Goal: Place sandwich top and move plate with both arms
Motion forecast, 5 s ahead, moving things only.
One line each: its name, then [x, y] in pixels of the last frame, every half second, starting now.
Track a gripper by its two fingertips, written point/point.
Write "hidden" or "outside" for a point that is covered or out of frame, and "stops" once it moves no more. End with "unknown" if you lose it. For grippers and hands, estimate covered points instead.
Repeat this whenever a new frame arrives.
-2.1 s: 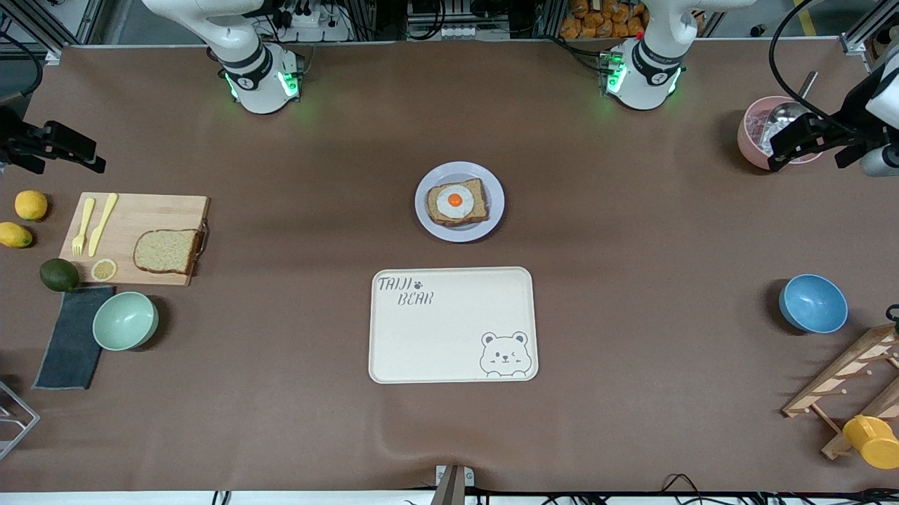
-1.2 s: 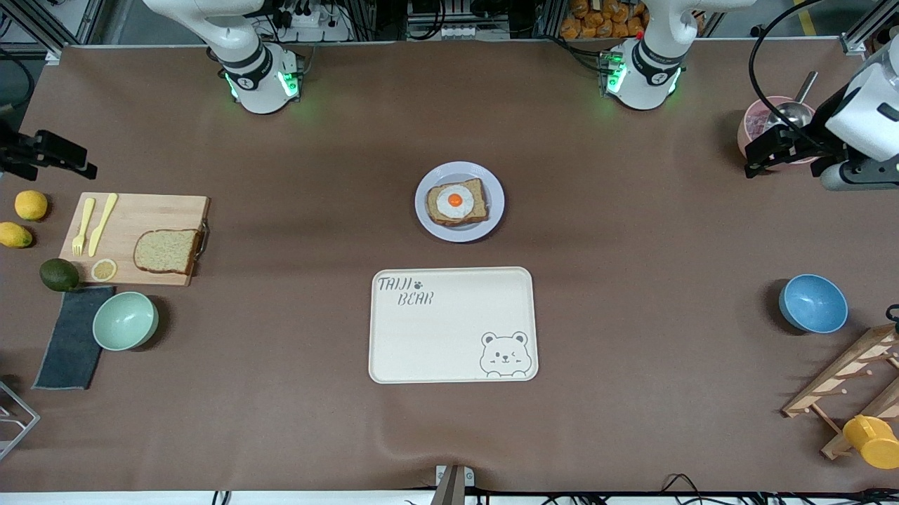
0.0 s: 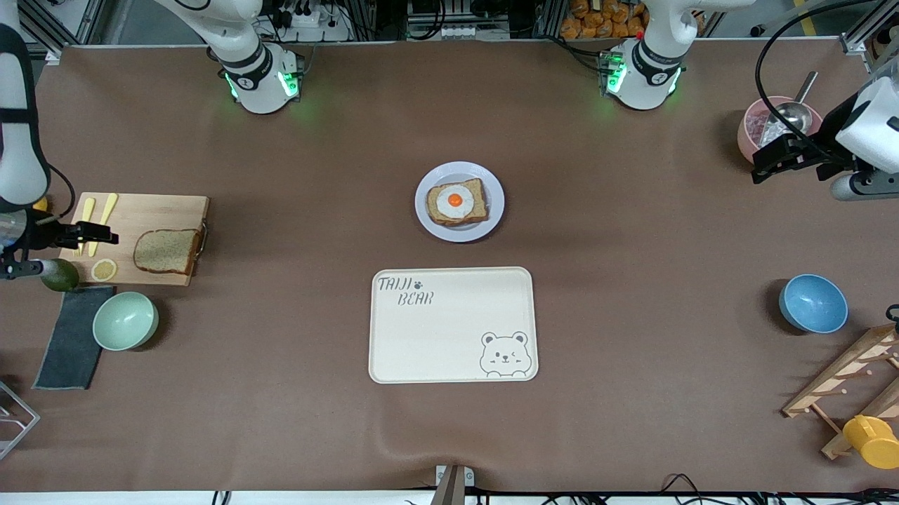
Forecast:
plain bread slice: [166, 251] [166, 251] [166, 251] [166, 251] [166, 251] [164, 252] [159, 252] [151, 251] [224, 246] [339, 229] [420, 206]
robot's right gripper: [77, 244]/[114, 240] [102, 258]/[135, 251] [118, 255]/[150, 249] [128, 253]/[154, 248] [137, 252]/[153, 249] [137, 252]/[146, 250] [127, 253]/[131, 252] [115, 250]/[119, 249] [190, 258]/[193, 256] [314, 239]/[317, 236] [401, 214]/[405, 211]

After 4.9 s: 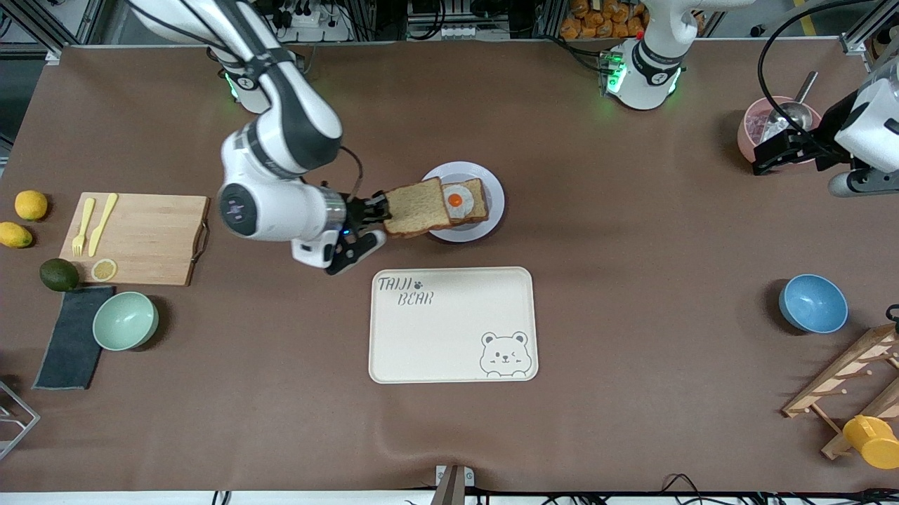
plain bread slice: [416, 208] [435, 202] [454, 196] stops
robot's left gripper: [757, 170]/[814, 166] [752, 171]/[810, 167] [749, 171]/[807, 167] [741, 169]/[798, 166] [754, 165]/[813, 161] [754, 165]/[813, 161] [754, 166]/[813, 162] [703, 173]/[752, 173] [629, 184]/[670, 186] [584, 187]/[620, 189] [567, 184]/[598, 191]
robot's right gripper: [387, 216]/[390, 214] [429, 204]/[432, 202] [430, 200]/[434, 198] [432, 198]/[435, 196] [427, 203]/[440, 196] [374, 228]/[409, 214] [231, 251]/[275, 242] [96, 197]/[145, 187] [23, 159]/[81, 157] [8, 166]/[70, 165] [3, 170]/[67, 168]

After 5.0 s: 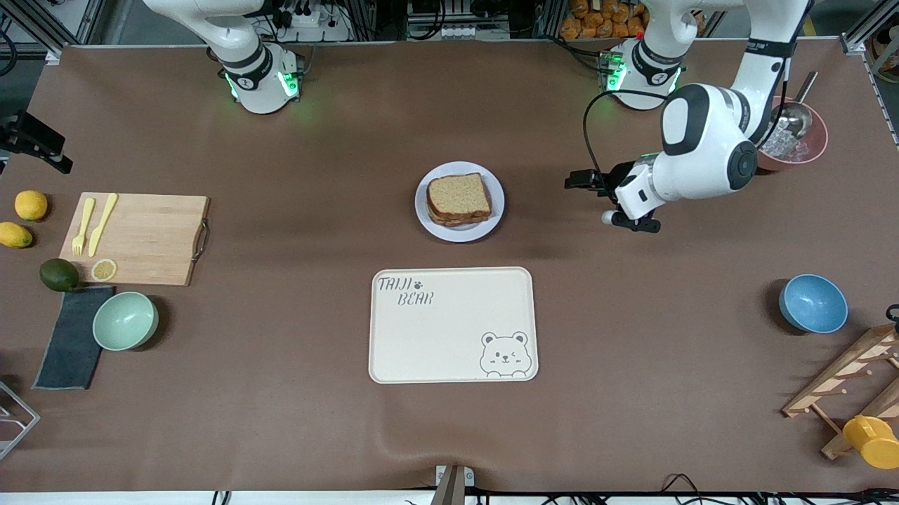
robot's left gripper: [567, 185]/[597, 192] [550, 195]/[573, 206] [529, 197]/[546, 208] [518, 198]/[532, 211] [501, 196]/[513, 207] [498, 197]/[507, 207] [495, 197]/[501, 205] stops
robot's right gripper: [3, 170]/[67, 168] [4, 170]/[68, 168] [3, 170]/[67, 169] [3, 171]/[67, 170] [20, 179]/[82, 176] [21, 180]/[84, 177] [28, 189]/[91, 185] [28, 197]/[90, 193] [22, 197]/[85, 194] stops

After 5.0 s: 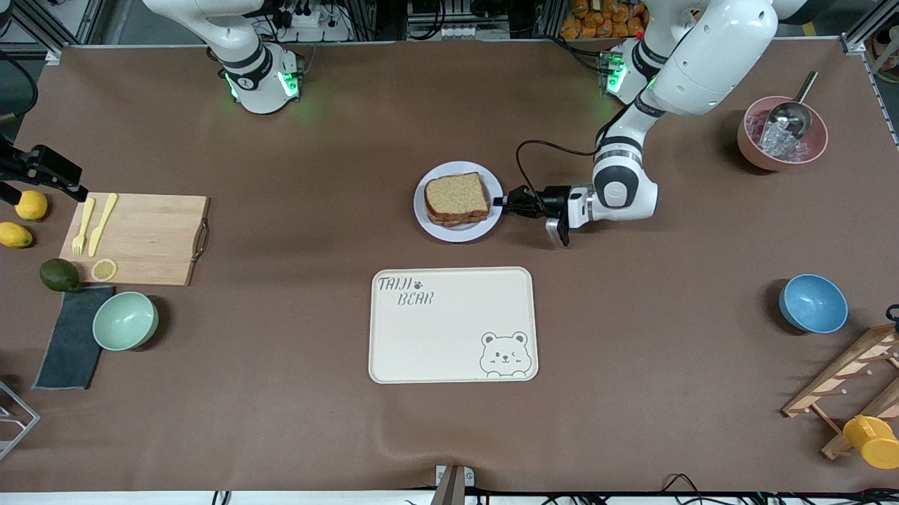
plain bread slice: [455, 195] [455, 195] [452, 198] [449, 204] [449, 220] [455, 236] [456, 238] [457, 240] [461, 262] [464, 289] [462, 296]
white round plate: [458, 202] [458, 202] [454, 205] [451, 211] [450, 226] [457, 245] [457, 247] [458, 249] [463, 270] [466, 297] [465, 304]
bread slice with fried egg: [457, 203] [456, 204] [453, 207] [450, 213] [450, 228] [457, 245] [457, 247] [458, 249] [462, 271] [465, 298] [463, 306]
robot's left gripper: [494, 203]/[495, 203] [495, 202]/[495, 203] [493, 204]/[493, 205] [488, 207]/[488, 208] [489, 221]/[489, 222] [497, 240]/[497, 241] [497, 240]/[497, 241] [497, 240]/[497, 241] [499, 243]/[499, 244] [507, 287]/[507, 287] [504, 292]/[505, 292]

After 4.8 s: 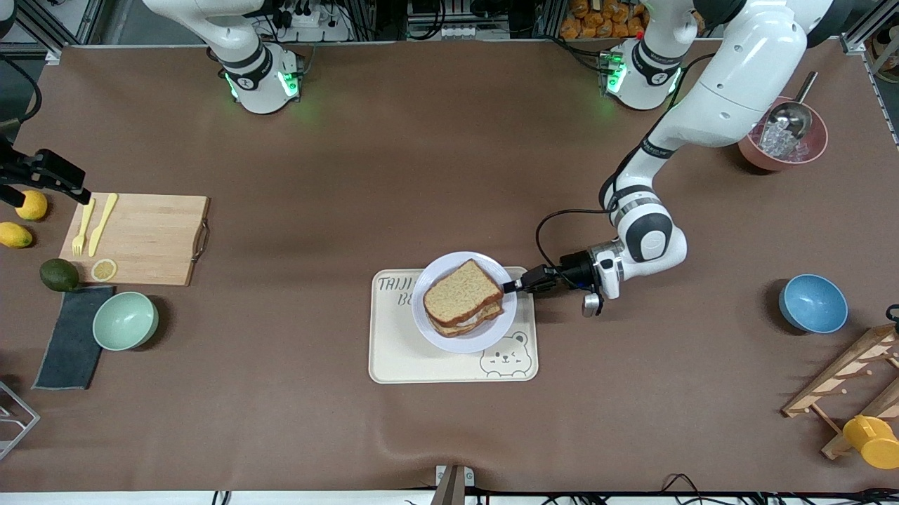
plain bread slice: [462, 293] [461, 300] [461, 306] [459, 311] [457, 312] [454, 312] stops
white round plate: [465, 302] [464, 308] [463, 315] [460, 319] [459, 321] [457, 321] stops
bread slice with fried egg: [464, 303] [462, 310] [462, 315] [460, 319] [458, 321] [456, 321] stops
robot's left gripper: [505, 290]/[505, 290] [504, 296]/[504, 297] [501, 300]/[501, 301] [499, 304]/[499, 304] [497, 306]/[497, 307] [495, 307]/[495, 307] [491, 307]/[492, 308] [488, 308]/[488, 308] [485, 309]/[485, 309] [484, 310]/[488, 313] [489, 312]/[496, 318]

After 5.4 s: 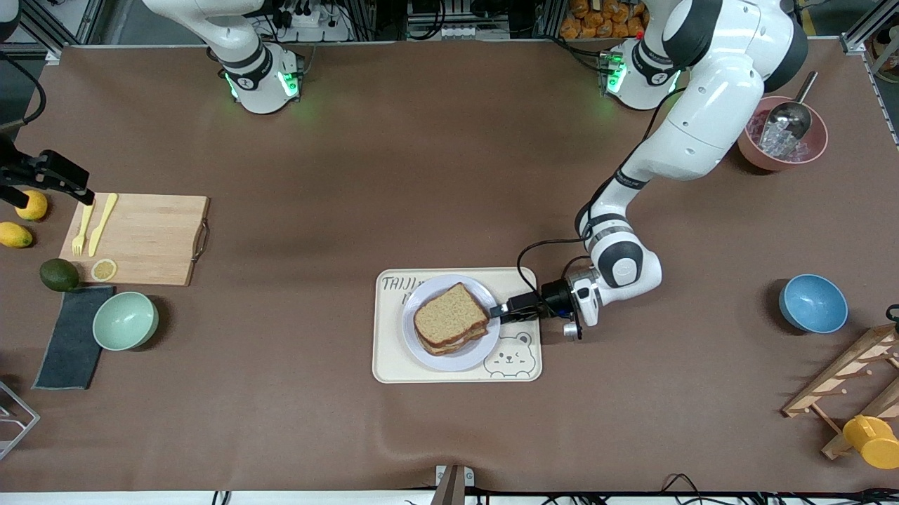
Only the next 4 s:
robot's left gripper: [492, 315]/[499, 320] [504, 322]/[514, 326] [546, 326]/[566, 329] [625, 304]/[655, 308] [715, 262]/[760, 267] [756, 225]/[812, 226] [770, 196]/[830, 195] [776, 179]/[835, 176] [779, 178]/[838, 174]

